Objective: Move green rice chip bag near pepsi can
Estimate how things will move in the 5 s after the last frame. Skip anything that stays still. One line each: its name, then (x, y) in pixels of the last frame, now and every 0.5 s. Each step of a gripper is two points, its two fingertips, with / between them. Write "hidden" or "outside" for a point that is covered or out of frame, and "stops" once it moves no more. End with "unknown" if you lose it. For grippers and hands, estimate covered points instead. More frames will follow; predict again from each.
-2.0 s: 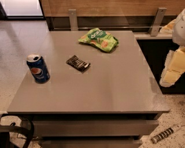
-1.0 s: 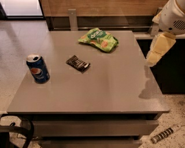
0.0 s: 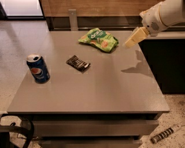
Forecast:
robot gripper: (125, 47)/(140, 14) (121, 46)/(136, 14) (116, 45)/(132, 13) (105, 46)/(118, 21) (101, 49)/(114, 27) (99, 52)/(111, 32) (99, 51)/(108, 35) (99, 50)/(106, 40) (100, 49)/(105, 41) (100, 48)/(104, 42) (100, 48)/(104, 42)

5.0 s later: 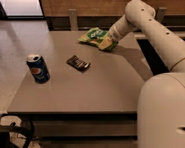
green rice chip bag: (99, 39) (99, 39) (99, 39) (99, 39) (100, 36) (101, 32) (101, 30) (104, 26) (106, 25) (99, 38) (86, 60)
robot gripper: (100, 48)/(104, 42) (100, 48)/(104, 42) (100, 48)/(104, 42) (100, 48)/(104, 42) (101, 46)/(105, 39) (102, 42)/(106, 35) (103, 40)/(107, 34) (106, 37)/(109, 30) (108, 37)/(111, 29) (101, 52)/(105, 44) (91, 77)/(96, 66)

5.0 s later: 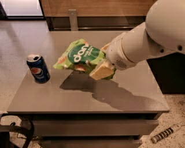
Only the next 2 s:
green rice chip bag: (86, 60) (75, 73) (75, 73) (76, 76) (82, 86)
robot gripper: (91, 77)/(96, 66) (83, 90)/(88, 80) (83, 90)/(88, 80) (82, 91)/(87, 75) (82, 93)/(87, 62)

